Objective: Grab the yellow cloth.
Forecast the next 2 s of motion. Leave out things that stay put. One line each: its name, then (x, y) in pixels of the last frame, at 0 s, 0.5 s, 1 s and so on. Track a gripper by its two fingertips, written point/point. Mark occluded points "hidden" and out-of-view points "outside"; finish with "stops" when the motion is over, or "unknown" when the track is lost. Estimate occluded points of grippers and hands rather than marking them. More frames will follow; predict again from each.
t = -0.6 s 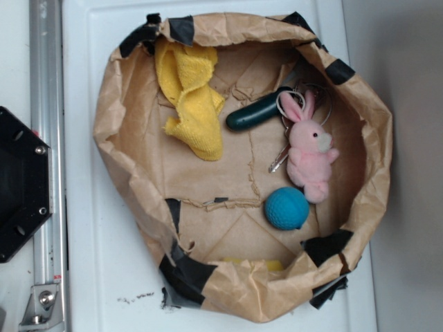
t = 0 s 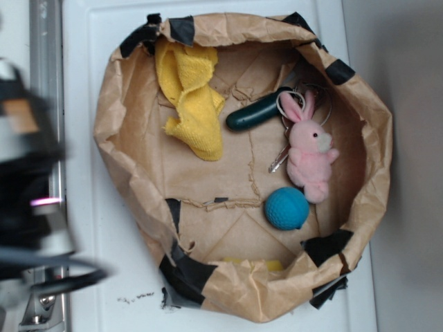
yellow cloth: (191, 97) (191, 99) (190, 102) (184, 105) (180, 106)
black robot gripper: (35, 138)/(35, 225) (163, 92)/(161, 165) (181, 54)/(179, 116) (194, 67)/(192, 100) (192, 74)/(191, 87)

